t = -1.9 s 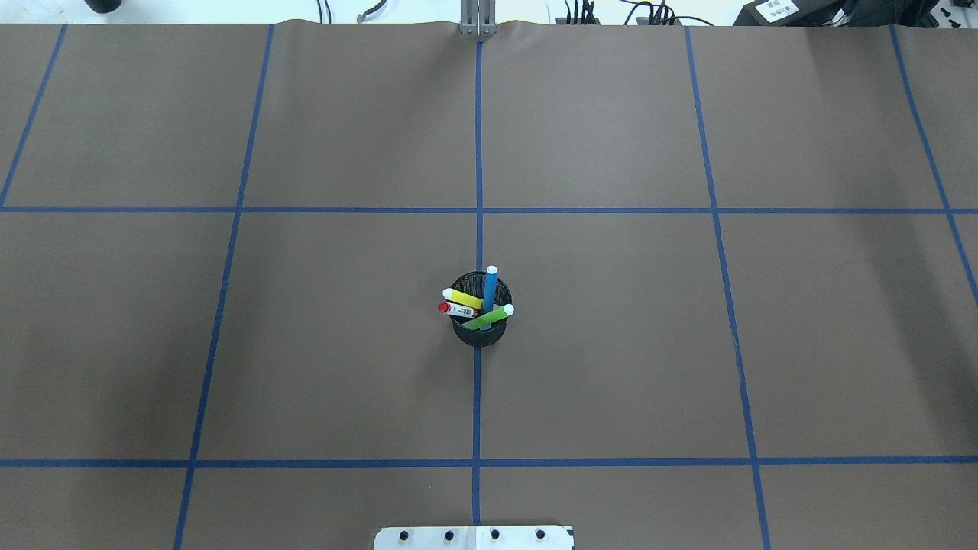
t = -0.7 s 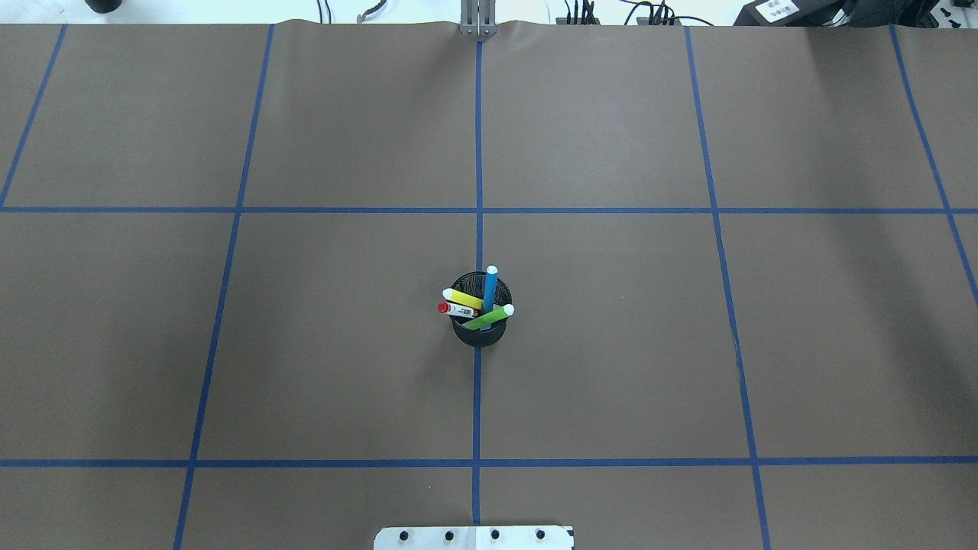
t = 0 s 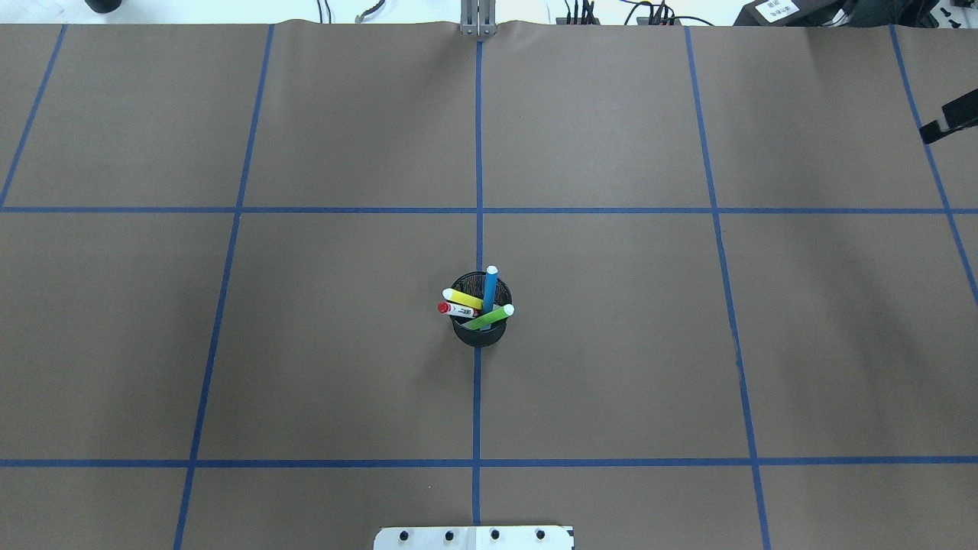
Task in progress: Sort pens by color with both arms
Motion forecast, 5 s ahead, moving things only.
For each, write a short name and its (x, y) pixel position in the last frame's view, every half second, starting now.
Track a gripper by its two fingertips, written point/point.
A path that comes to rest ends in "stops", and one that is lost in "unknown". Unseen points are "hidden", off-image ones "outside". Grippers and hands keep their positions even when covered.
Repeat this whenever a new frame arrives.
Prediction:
robot's left gripper: outside outside outside/(0, 104) outside/(6, 108) stops
robot's right gripper: (925, 138)/(976, 131) (786, 139)/(838, 147) (645, 158)/(703, 172) (550, 192)/(614, 202) (491, 224)/(551, 228) (470, 256)/(518, 256) (476, 268)/(511, 268) (480, 270)/(507, 269) (481, 270)/(504, 269) (483, 271)/(503, 270) (483, 273)/(495, 272)

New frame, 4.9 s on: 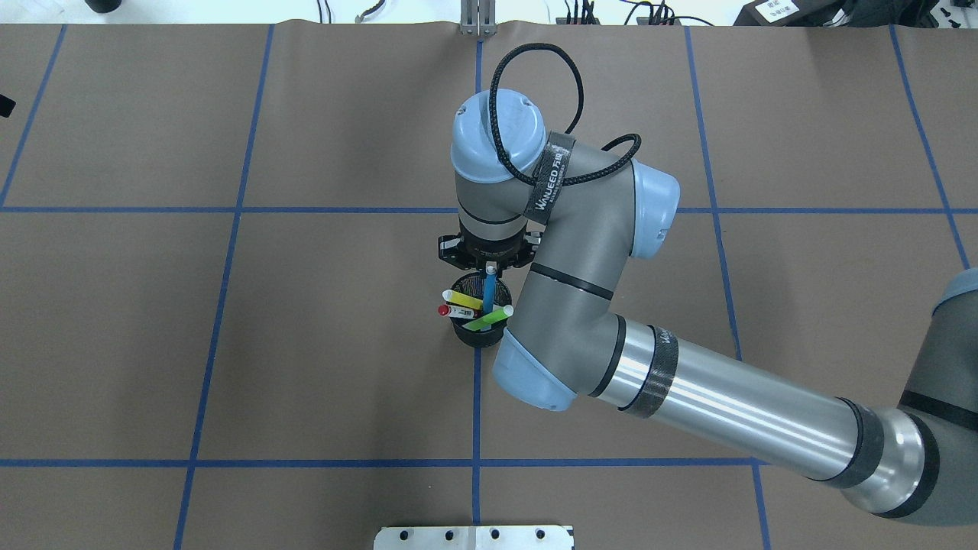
blue pen: (489, 292) (485, 282) (508, 198) (534, 118) hidden hidden hidden hidden hidden (573, 165) (573, 165)
robot's left gripper: outside/(8, 110) outside/(8, 110) outside/(9, 109) outside/(9, 108) outside/(9, 108) outside/(10, 109) outside/(17, 113) outside/(20, 113) (14, 94)/(67, 108) (158, 135)/(215, 133) (321, 214)/(384, 203)
robot's right gripper: (483, 272)/(498, 271) (482, 254)/(495, 254) (508, 162)/(522, 162) (537, 86)/(551, 87) (548, 56)/(560, 57) (580, 57)/(591, 59) (571, 92)/(595, 96) (548, 93)/(597, 103) (542, 104)/(594, 117) (582, 138)/(639, 146) (640, 164)/(703, 167)

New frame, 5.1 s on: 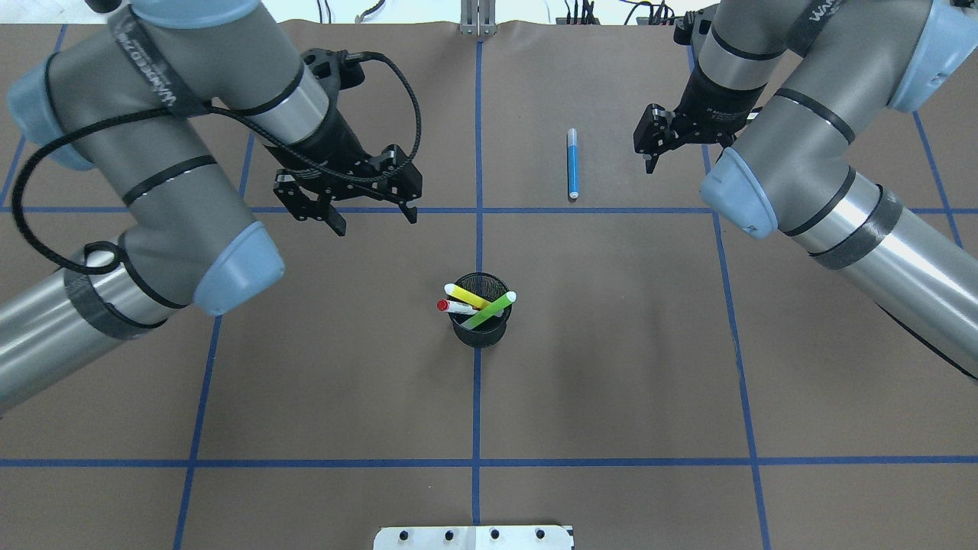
red and white marker: (466, 310) (466, 310) (466, 310) (466, 310) (466, 310) (466, 310) (463, 309) (460, 307) (459, 306) (443, 300) (437, 248)
robot's left gripper: (347, 228)/(411, 217) (417, 234)/(481, 226) (437, 246)/(488, 241) (440, 271)/(484, 269) (436, 295)/(476, 296) (431, 303)/(468, 306) (433, 309)/(463, 311) (444, 315)/(457, 316) (448, 317)/(461, 318) (436, 316)/(451, 317) (431, 262)/(447, 263)

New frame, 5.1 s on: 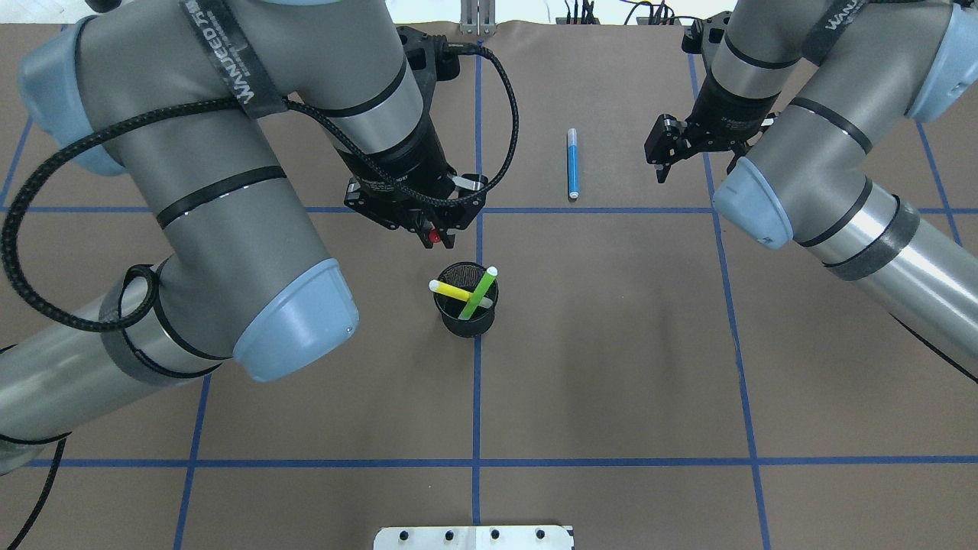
red and white marker: (436, 232) (445, 165) (475, 121) (507, 96) (531, 121) (540, 147) stops
robot's left gripper: (434, 238)/(449, 239) (442, 169)/(456, 168) (460, 130)/(472, 129) (499, 125)/(510, 123) (525, 148)/(536, 147) (534, 156)/(546, 155) (522, 158)/(561, 156) (513, 154)/(570, 153) (435, 151)/(501, 156) (309, 138)/(376, 151) (232, 116)/(291, 134)
robot's right gripper: (662, 179)/(726, 178) (692, 171)/(756, 166) (705, 168)/(769, 163) (706, 169)/(770, 163) (707, 169)/(770, 164) (707, 169)/(770, 164) (706, 169)/(769, 163) (700, 165)/(764, 160) (670, 164)/(733, 165) (580, 199)/(641, 209) (497, 237)/(559, 247)

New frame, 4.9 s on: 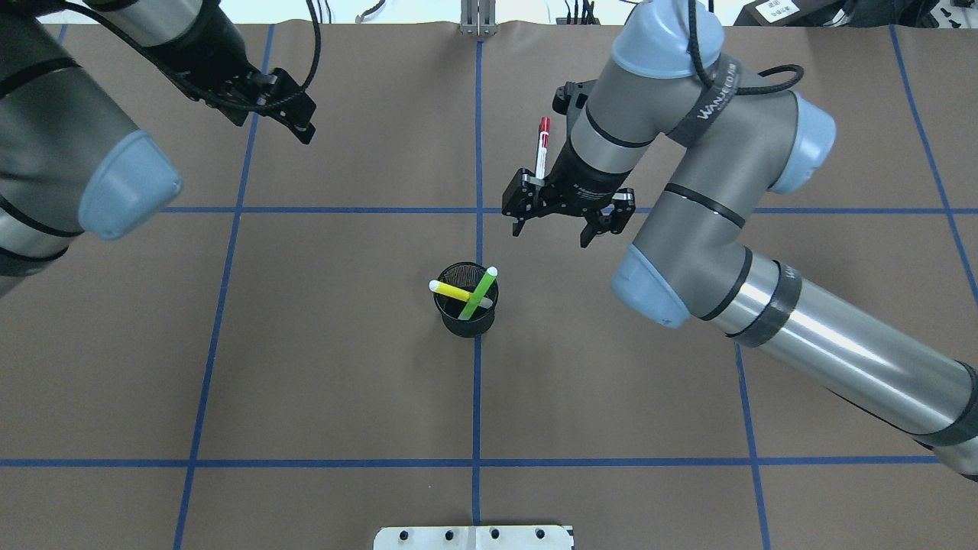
green pen: (478, 295) (478, 295) (478, 295) (478, 295) (478, 297) (473, 294) (479, 258) (503, 203) (529, 143) (505, 109) hidden
robot's left gripper: (249, 121)/(310, 137) (214, 112)/(273, 130) stops
robot's right gripper: (520, 229)/(581, 239) (458, 244)/(519, 252) (461, 257)/(515, 259) (472, 270)/(506, 270) (483, 274)/(495, 274) (478, 270)/(491, 271) (485, 231)/(499, 231) (511, 174)/(525, 176) (535, 119)/(549, 121) (506, 98)/(519, 102) (493, 106)/(504, 110)

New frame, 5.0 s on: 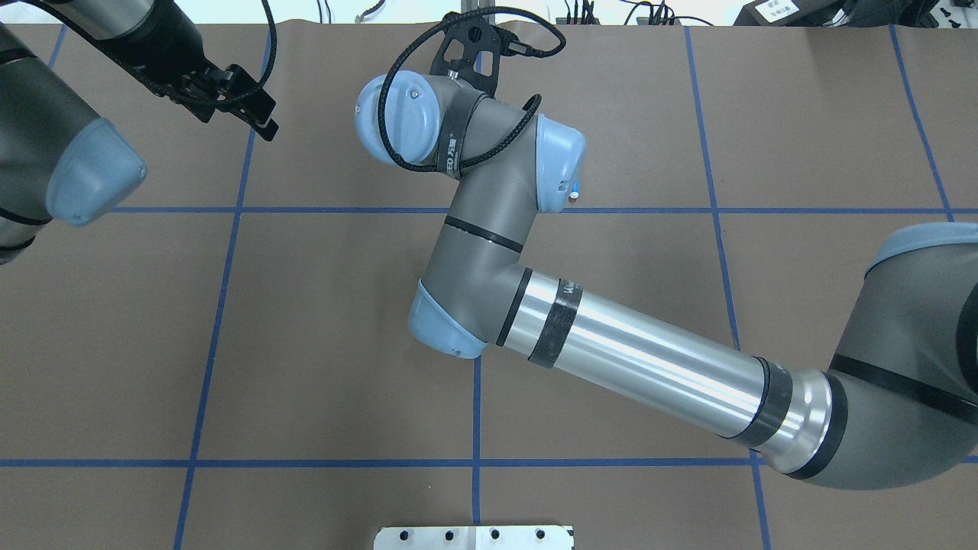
green pen: hidden (498, 128) (493, 154) hidden (492, 162) stops
robot's left gripper: (213, 117)/(271, 134) (206, 119)/(261, 137) (205, 118)/(260, 136) (205, 119)/(261, 137) (221, 121)/(280, 133) (296, 164)/(358, 172) (370, 206)/(431, 215) (400, 249)/(446, 257) (412, 280)/(452, 288) (418, 292)/(453, 299) (424, 292)/(452, 298)
robot's right gripper: (493, 106)/(504, 110) (495, 111)/(505, 115) (486, 113)/(507, 120) (472, 100)/(515, 118) (485, 97)/(538, 114) (558, 122)/(619, 130) (628, 161)/(696, 160) (649, 170)/(718, 167) (652, 179)/(721, 175) stops

